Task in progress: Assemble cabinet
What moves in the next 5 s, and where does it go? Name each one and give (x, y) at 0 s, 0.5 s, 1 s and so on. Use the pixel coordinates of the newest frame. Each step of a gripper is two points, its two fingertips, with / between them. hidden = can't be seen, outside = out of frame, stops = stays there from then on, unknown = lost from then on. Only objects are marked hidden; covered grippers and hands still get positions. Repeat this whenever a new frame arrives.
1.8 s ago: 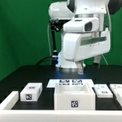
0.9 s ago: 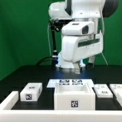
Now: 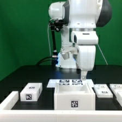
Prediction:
white cabinet body: (75, 98) (75, 98) (75, 98) (75, 97) (74, 97) (76, 98) (89, 102) (99, 103) (105, 103) (106, 103) (106, 103)
gripper: (83, 79)/(79, 74) (80, 84)/(78, 78) (79, 92)/(77, 84) (79, 91)/(78, 88) (78, 90)/(78, 89) (79, 90)/(79, 90) (90, 94)/(89, 94) (102, 95)/(102, 95) (107, 95)/(107, 94) (108, 95)/(108, 95) (109, 98)/(106, 93)

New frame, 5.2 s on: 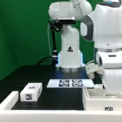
white cabinet door: hidden hidden (120, 91) (120, 91) (120, 91) (120, 91) (120, 91) (120, 91) (121, 90) (116, 86) (110, 81)
gripper: (109, 99)/(106, 91) (109, 100)/(105, 91) (107, 82)/(103, 76) (117, 78)/(114, 72) (118, 80)/(115, 75) (119, 85)/(116, 79) (119, 90)/(117, 83) (121, 91)/(119, 85) (120, 88)/(120, 87) (120, 88)/(120, 87) (112, 79)/(112, 78)

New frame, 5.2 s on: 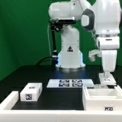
white cabinet door: (107, 79) (106, 79) (107, 80) (107, 81) (106, 82) (105, 82) (105, 82) (105, 82) (106, 82) (107, 83) (108, 84)
gripper: (107, 77)/(107, 76) (105, 76)/(105, 76) (105, 77)/(105, 76) (107, 79)/(106, 78) (105, 79)/(105, 79) (105, 80)/(105, 80) (105, 80)/(105, 80) (105, 80)/(105, 79) (106, 79)/(106, 79) (107, 80)/(107, 80) (107, 81)/(107, 80)

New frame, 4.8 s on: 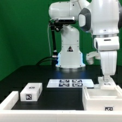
white cabinet body: (106, 103) (106, 103) (105, 102) (105, 102) (104, 102) stops
white cabinet door: (107, 83) (108, 85) (109, 87) (110, 89) (111, 92) (111, 94) stops
gripper: (107, 81)/(107, 80) (108, 83)/(108, 82) (109, 85)/(109, 85) (111, 87)/(111, 86) (111, 90)/(111, 89) (111, 90)/(111, 90) (113, 85)/(112, 80) (111, 84)/(110, 78) (109, 81)/(108, 76) (107, 80)/(107, 75) (103, 80)/(101, 76)

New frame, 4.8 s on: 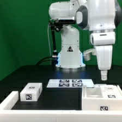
white cabinet door: (103, 91) (103, 91) (103, 91) (103, 91) (104, 91) (100, 88) (94, 83) (91, 81) (90, 81) (85, 81) (87, 82)
gripper: (104, 79)/(103, 75) (103, 80)/(101, 76) (105, 89)/(104, 84) (104, 90)/(103, 87) (104, 89)/(104, 88) (104, 89)/(104, 88) (96, 80)/(96, 80) (91, 78)/(91, 78) (91, 78)/(91, 78) (81, 80)/(80, 80) (87, 79)/(87, 78)

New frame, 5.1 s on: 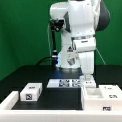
white cabinet door: (111, 94) (111, 94) (111, 94) (112, 94) (112, 94) (112, 94) (114, 94) stops
white cabinet door: (88, 82) (88, 81) (90, 81) (91, 82) (91, 84) (91, 84) (95, 88) (96, 91) (96, 94) stops
gripper: (88, 79)/(88, 79) (88, 79)/(88, 79) (90, 78)/(90, 78) (90, 79)/(90, 79) (91, 81)/(91, 81) (91, 82)/(91, 81) (95, 86)/(94, 85) (95, 87)/(94, 87) (96, 90)/(96, 90) (96, 92)/(96, 91) (97, 89)/(94, 84)

